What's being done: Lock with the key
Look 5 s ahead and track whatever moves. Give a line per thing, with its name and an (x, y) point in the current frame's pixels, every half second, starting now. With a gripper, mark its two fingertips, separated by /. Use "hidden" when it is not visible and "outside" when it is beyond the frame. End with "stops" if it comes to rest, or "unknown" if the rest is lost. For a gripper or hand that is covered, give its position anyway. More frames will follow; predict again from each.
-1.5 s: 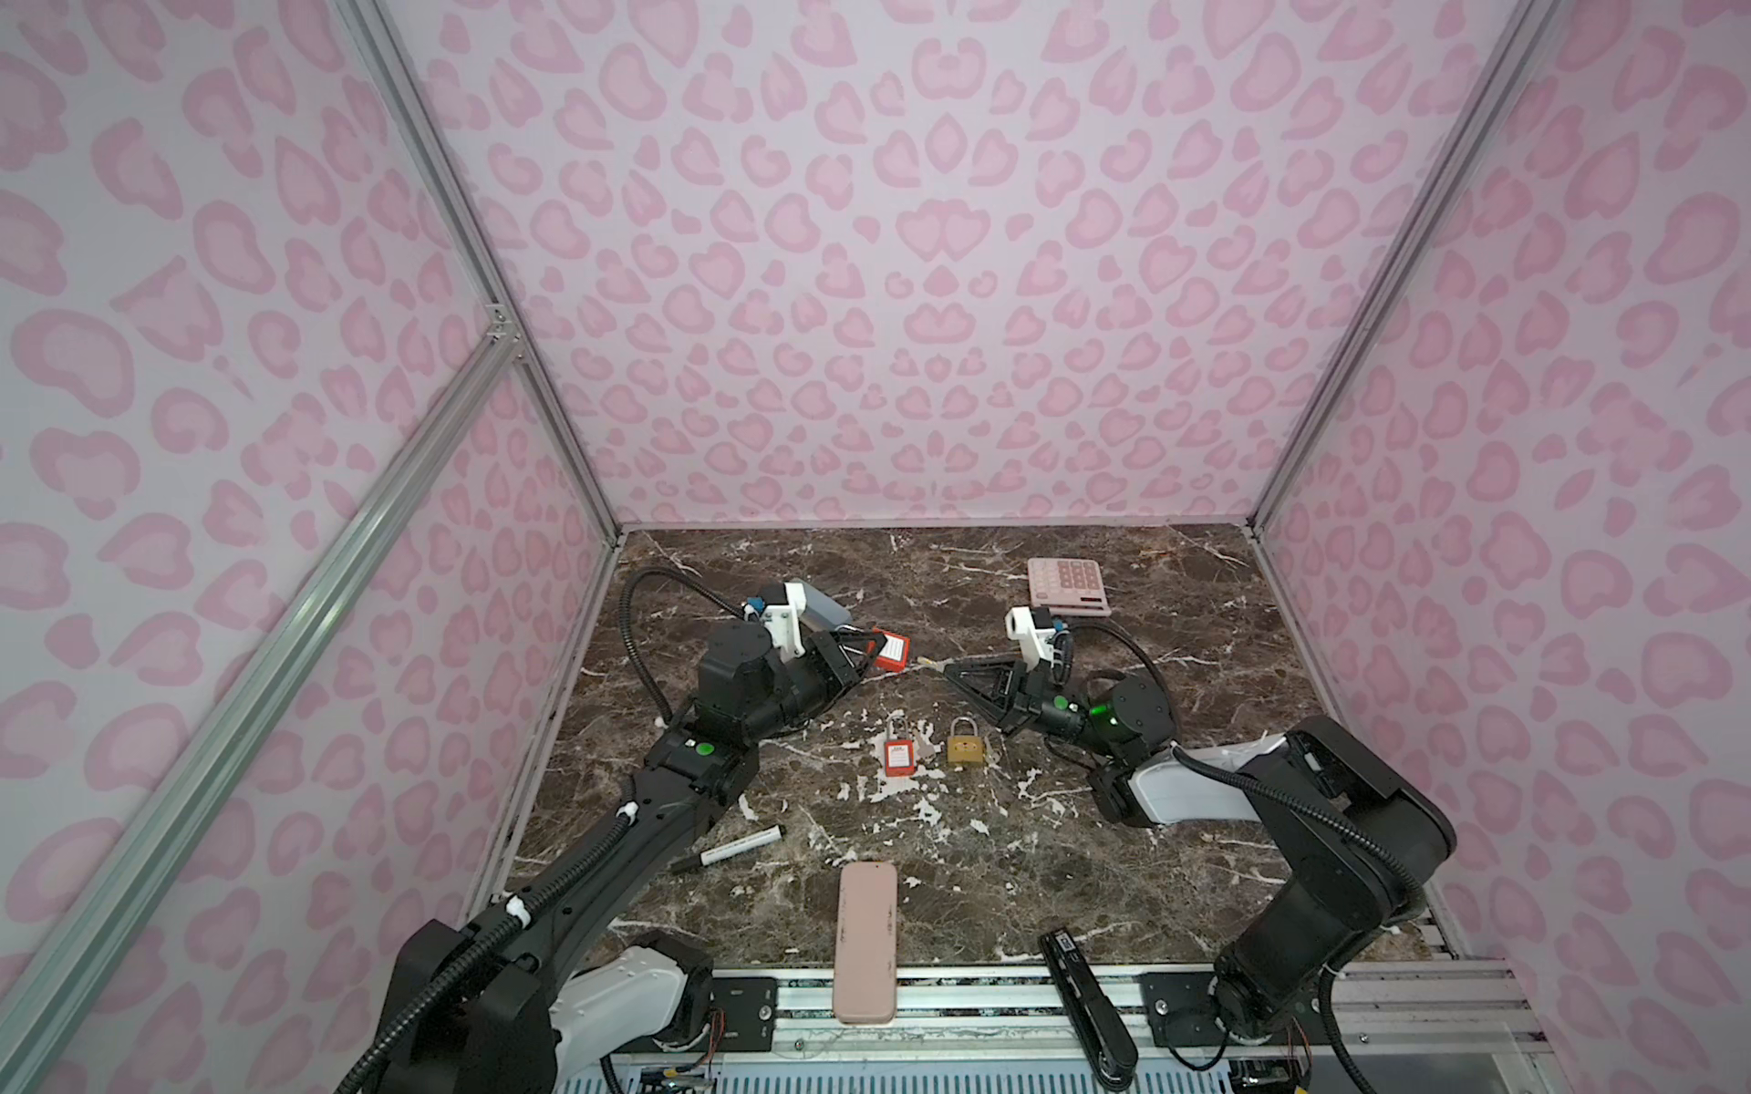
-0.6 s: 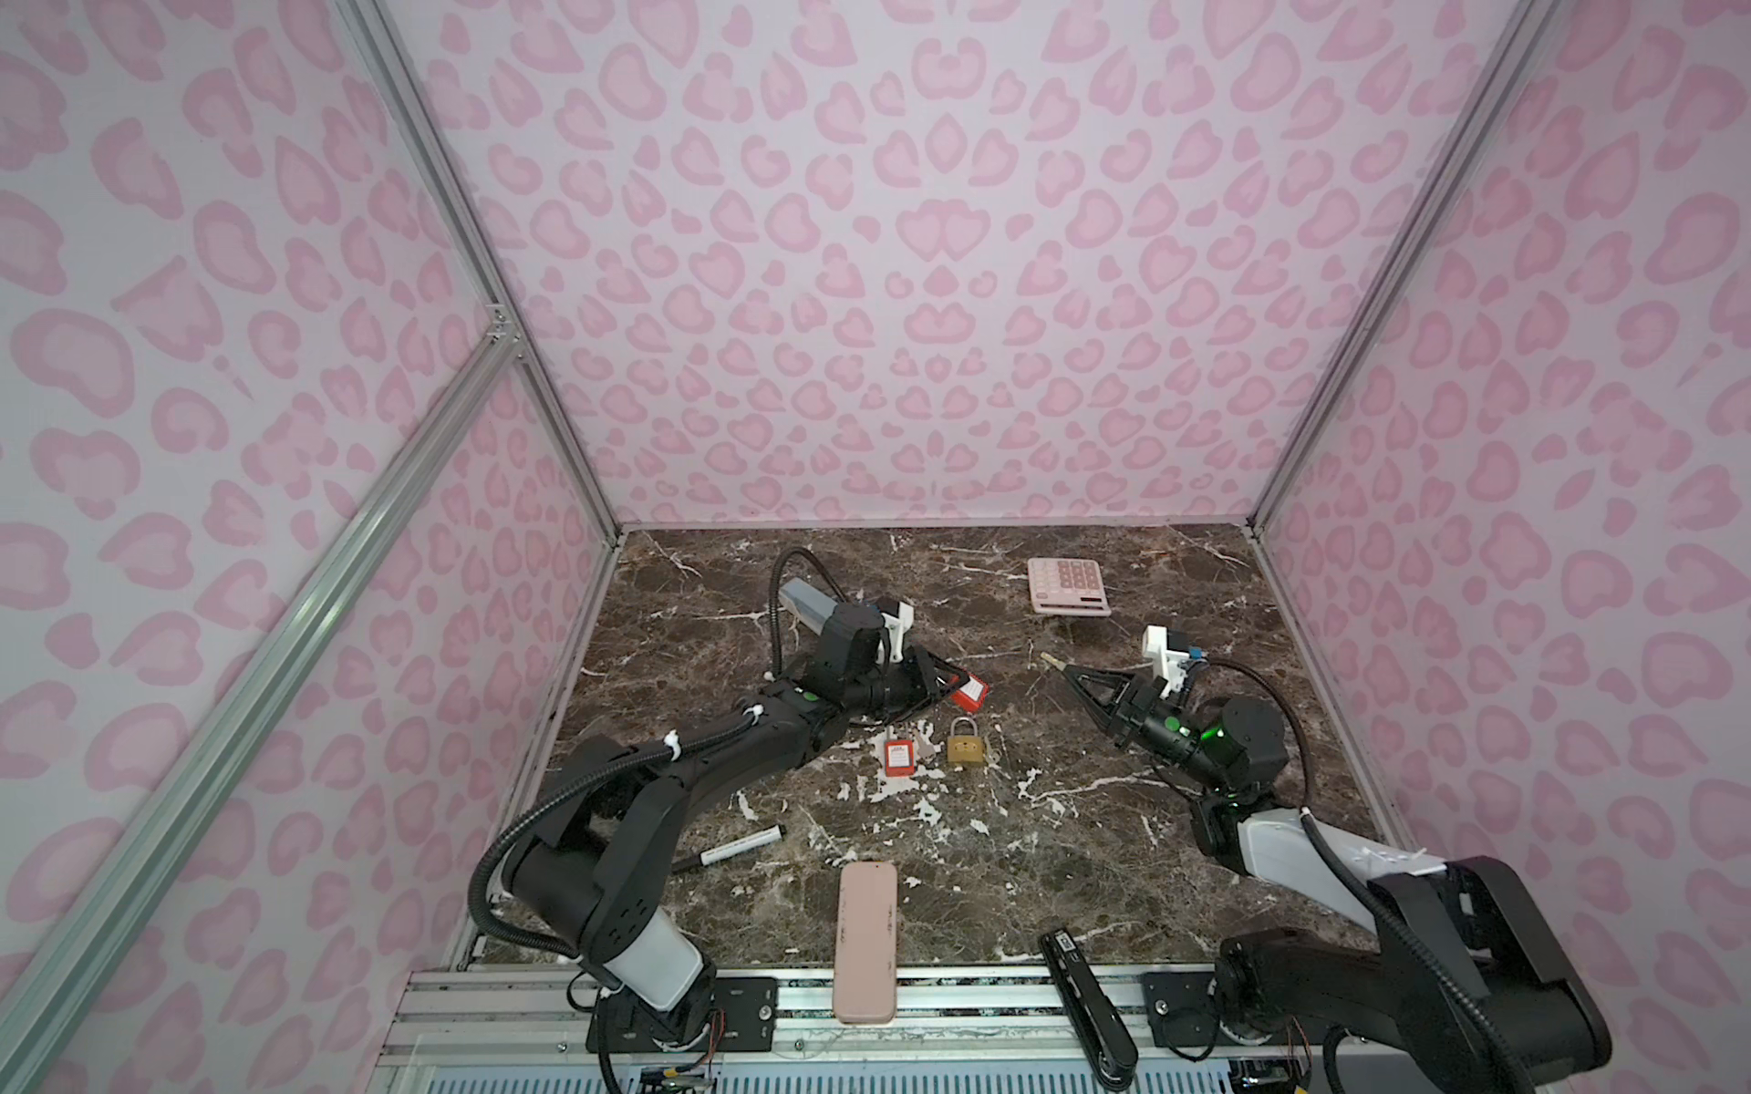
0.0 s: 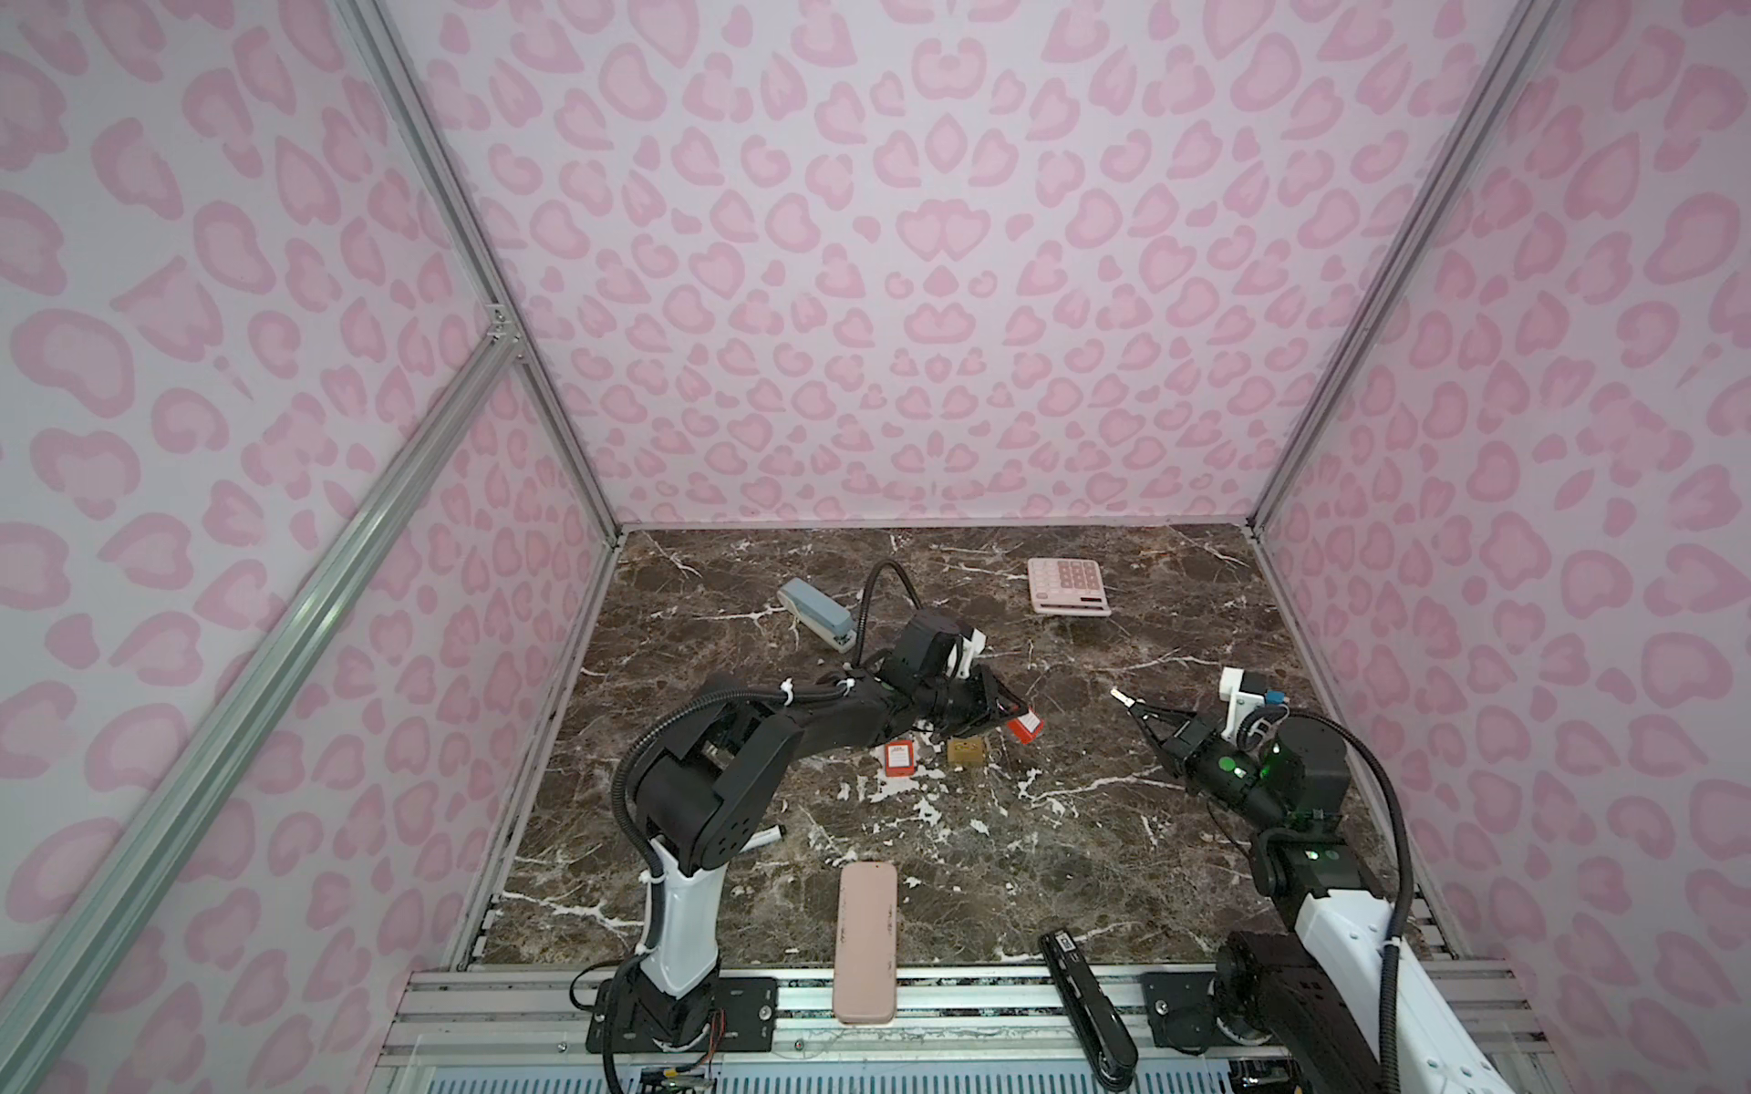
robot's left gripper: (1018, 715)/(1027, 710) (1022, 730)/(1031, 725) (1017, 735)/(1030, 728) (1013, 733)/(1034, 722) (1025, 718)/(1047, 706) (1028, 707)/(1063, 691) (1022, 695)/(1060, 680) (1021, 688)/(1055, 685) (1043, 686)/(1068, 689) (1038, 705)/(1064, 708) (1038, 709)/(1064, 713)

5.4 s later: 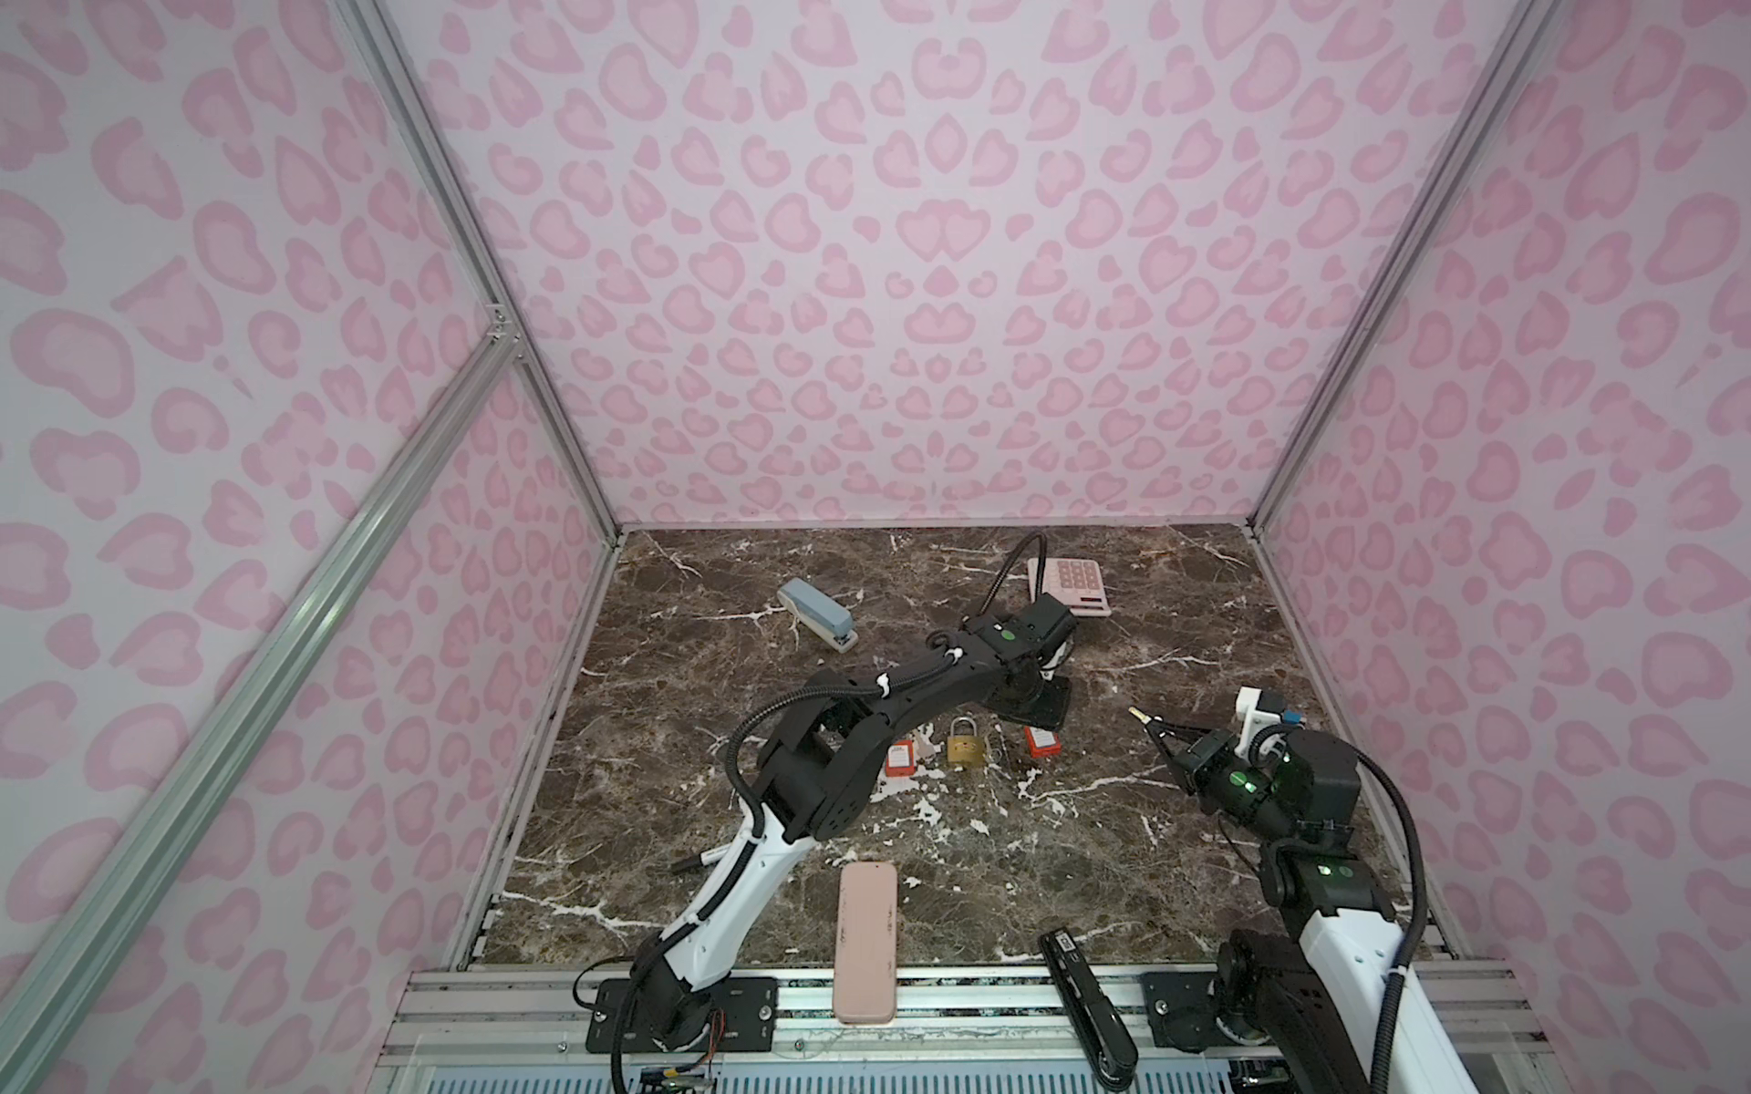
small silver key: (1138, 717) (1139, 717) (1140, 717) (1141, 717) hidden hidden hidden (1133, 752) (1113, 752) (1088, 741) (1073, 736)
robot's left gripper: (1038, 717)/(1064, 723) (1040, 720)/(1064, 731) (1040, 726)/(1064, 741) (1040, 716)/(1072, 734) (1039, 720)/(1073, 743) (1033, 722)/(1064, 745) (1031, 725)/(1062, 747) (1014, 707)/(1051, 729) (978, 687)/(1019, 701) (960, 703)/(1001, 717) (955, 708)/(998, 723)
robot's right gripper: (1149, 724)/(1149, 725) (1149, 725)/(1149, 726) (1150, 725)/(1150, 725) (1150, 724)/(1150, 725) (1150, 725)/(1150, 726) (1151, 725)/(1151, 725) (1151, 725)/(1151, 726) (1145, 756)/(1146, 757) (1114, 765)/(1115, 765) (1089, 746)/(1089, 747) (1075, 738)/(1076, 739)

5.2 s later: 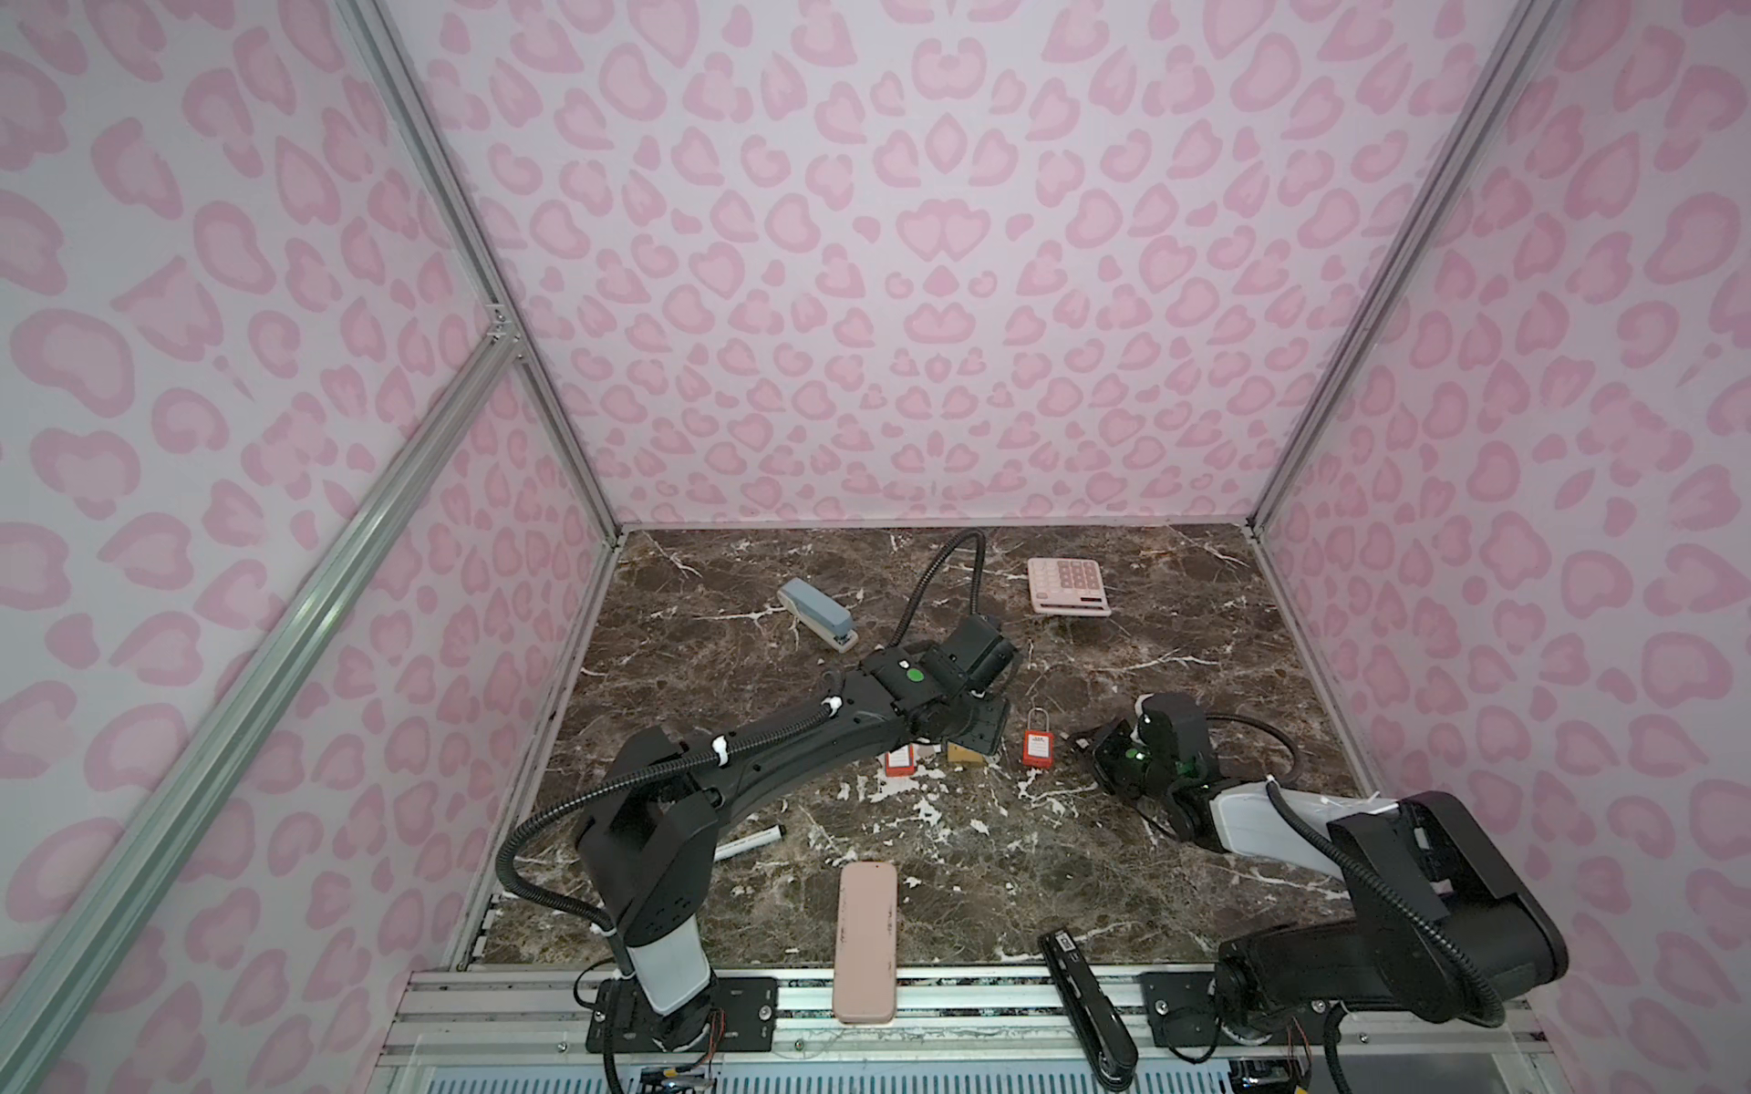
robot's left gripper: (955, 709)/(997, 724) (952, 708)/(995, 724) (951, 707)/(996, 723) (950, 706)/(995, 723) (951, 708)/(995, 725) (953, 709)/(997, 726) (953, 710)/(998, 727) (955, 713)/(999, 731) (946, 713)/(995, 732) (843, 669)/(914, 674) (650, 688)/(726, 665)
robot's right gripper: (1069, 739)/(1076, 750) (1059, 736)/(1082, 763) (1067, 728)/(1097, 751) (1066, 739)/(1096, 764) (1061, 758)/(1090, 789) (1050, 748)/(1075, 780) (1056, 749)/(1080, 782) (1044, 747)/(1066, 779) (1045, 725)/(1067, 756) (1122, 675)/(1156, 715) (1155, 686)/(1204, 719)

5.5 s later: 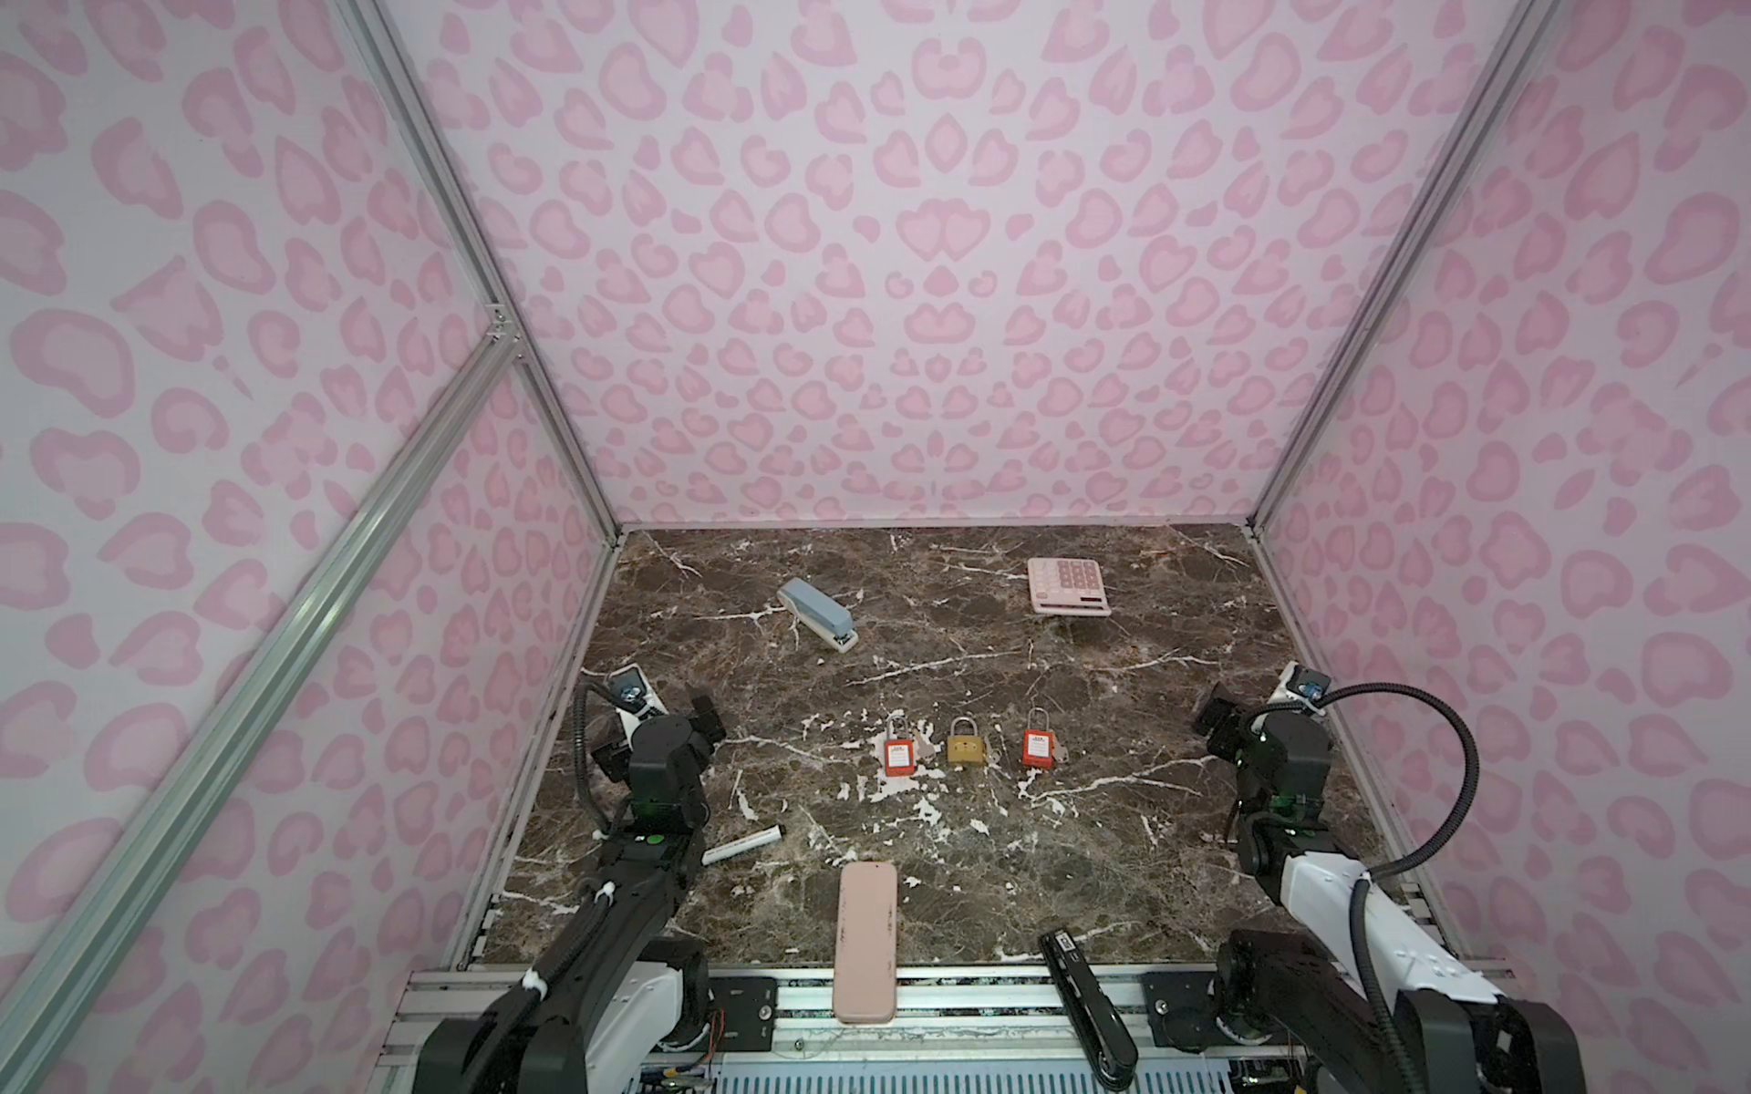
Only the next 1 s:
robot's left gripper: (617, 719)/(686, 689) (658, 691)/(725, 677) (661, 676)/(727, 664)
robot's right gripper: (1218, 688)/(1289, 718) (1189, 679)/(1258, 701) (1164, 656)/(1236, 669)

